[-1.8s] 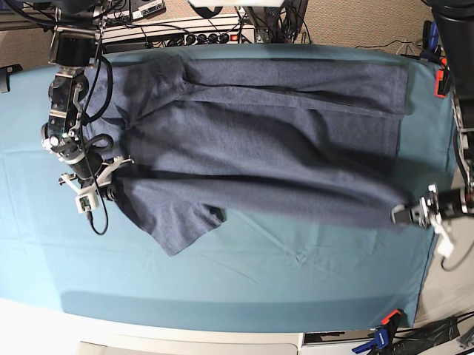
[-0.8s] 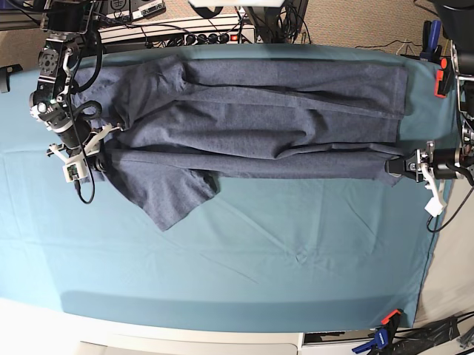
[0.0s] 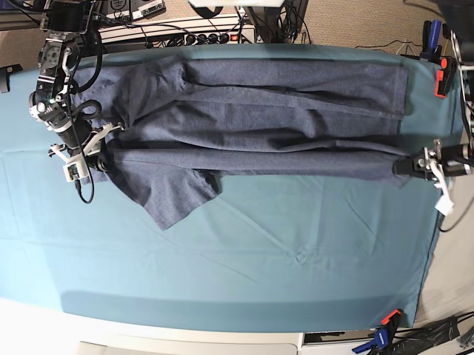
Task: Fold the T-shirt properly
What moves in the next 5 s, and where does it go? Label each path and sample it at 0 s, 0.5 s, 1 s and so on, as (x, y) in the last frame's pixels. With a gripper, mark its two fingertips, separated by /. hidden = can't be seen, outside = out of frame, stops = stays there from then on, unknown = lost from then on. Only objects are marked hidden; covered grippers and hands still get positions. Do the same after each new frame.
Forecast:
robot's left gripper: (397, 175)/(396, 175) (387, 157)/(386, 156) (393, 163)/(392, 163) (409, 162)/(409, 162) (406, 148)/(405, 148) (421, 160)/(413, 160) (430, 163)/(422, 163) stops
robot's right gripper: (109, 162)/(107, 163) (96, 160)/(94, 161) (88, 154)/(86, 154) (91, 145)/(89, 145) (89, 135)/(87, 135) (104, 157)/(88, 160) (104, 183)/(87, 187) (114, 185)/(99, 180) (150, 184)/(135, 180) (171, 176)/(166, 176) (177, 183)/(176, 184)

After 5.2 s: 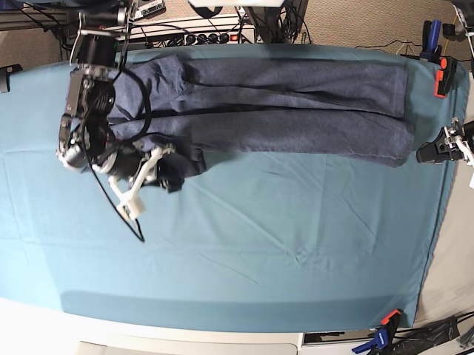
robot's left gripper: (430, 163)/(422, 163) (430, 163)/(422, 163) (430, 163)/(422, 163) (430, 163)/(422, 163) (427, 149)/(419, 149) (422, 143)/(414, 143) (420, 131)/(412, 133) (419, 128)/(411, 129) (411, 145)/(401, 141) (413, 125)/(402, 122) (401, 122)/(391, 122)
robot's right gripper: (178, 174)/(177, 174) (188, 127)/(186, 129) (192, 89)/(190, 90) (181, 95)/(173, 102) (178, 121)/(169, 128) (206, 112)/(198, 121) (201, 117)/(193, 125) (192, 121)/(184, 129) (171, 134)/(161, 140) (170, 139)/(160, 145) (171, 144)/(161, 151)

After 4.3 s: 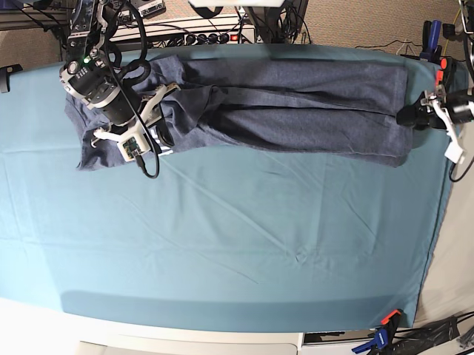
blue-grey T-shirt: (238, 109) (238, 109) (238, 109) (238, 109) (231, 109) (216, 109) (198, 109) (188, 109) (187, 109) (184, 109) (181, 109)
robot's left gripper: (412, 128)/(401, 125) (402, 122)/(392, 121) (399, 124)/(390, 123) (390, 125)/(386, 125) (378, 130)/(377, 130) (335, 116)/(334, 114) (264, 104)/(262, 102) (239, 108)/(237, 106) (232, 119)/(230, 117) (213, 113)/(211, 111) (210, 119)/(208, 117)
robot's right gripper: (169, 137)/(160, 143) (171, 145)/(161, 151) (171, 144)/(161, 151) (171, 145)/(161, 151) (154, 149)/(144, 153) (106, 156)/(95, 157) (89, 157)/(78, 157) (57, 152)/(47, 150) (54, 138)/(44, 136) stops

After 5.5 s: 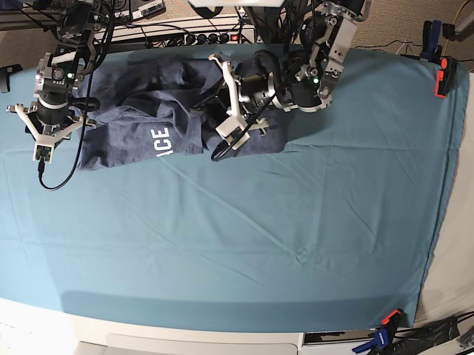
robot's left gripper: (198, 112)/(196, 110) (190, 122)/(182, 111) (189, 135)/(181, 124) (245, 150)/(244, 149) (261, 139)/(260, 139) (229, 125)/(229, 124) (207, 144)/(207, 143) (215, 146)/(215, 146) (223, 144)/(223, 144) (224, 144)/(223, 144) (224, 138)/(223, 137)
robot's right gripper: (54, 138)/(44, 137) (56, 139)/(46, 137) (57, 139)/(47, 137) (57, 139)/(47, 137) (57, 139)/(47, 137) (56, 140)/(46, 138) (56, 140)/(47, 138) (4, 152)/outside (7, 138)/outside (54, 144)/(42, 138) (66, 140)/(56, 137)

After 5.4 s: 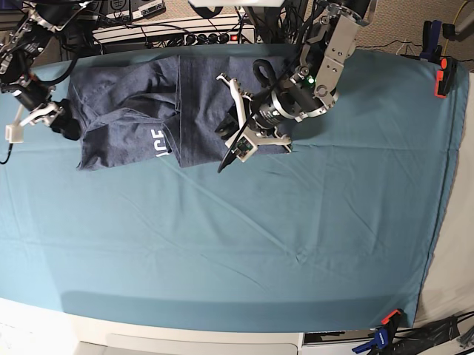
blue-grey T-shirt: (180, 110) (181, 110) (180, 110) (180, 110) (181, 110) (183, 110) (184, 110) (184, 110) (185, 110) (186, 110) (193, 110)
robot's left gripper: (226, 138)/(222, 134) (228, 133)/(224, 130) (228, 132)/(225, 128) (228, 132)/(225, 128) (228, 133)/(224, 129) (228, 133)/(224, 130) (226, 132)/(223, 128) (226, 132)/(223, 128) (226, 132)/(223, 128) (226, 132)/(223, 128) (257, 141)/(253, 137)
robot's right gripper: (82, 131)/(71, 127) (110, 133)/(95, 130) (88, 134)/(72, 128) (88, 135)/(72, 130) (88, 130)/(71, 125) (110, 136)/(92, 133) (115, 131)/(101, 128) (116, 128)/(104, 126) (116, 128)/(104, 126) (110, 127)/(109, 127) (112, 138)/(112, 138)

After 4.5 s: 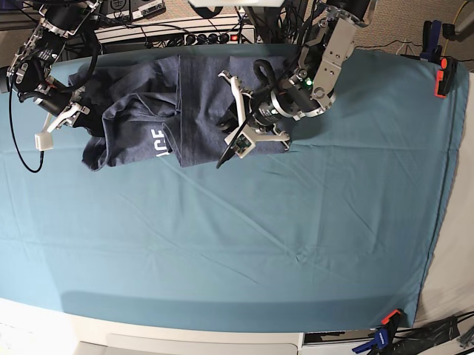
blue-grey T-shirt: (185, 110) (192, 110) (200, 110) (212, 109) (225, 109) (237, 108) (239, 109) (240, 109) (238, 107) stops
robot's left gripper: (226, 132)/(223, 128) (252, 139)/(248, 136) (330, 149)/(326, 146) (350, 149)/(346, 147) (350, 148)/(346, 145) (350, 148)/(346, 145) (350, 148)/(346, 145) (350, 148)/(346, 145) (349, 151)/(344, 149) (341, 147)/(337, 145) (335, 132)/(331, 129)
robot's right gripper: (110, 127)/(109, 127) (112, 138)/(111, 138) (124, 136)/(124, 136) (173, 131)/(172, 131) (203, 129)/(202, 130) (243, 131)/(242, 132) (266, 137)/(265, 138) (280, 135)/(279, 136) (304, 128)/(295, 139) (266, 146)/(255, 157) (182, 153)/(182, 154)

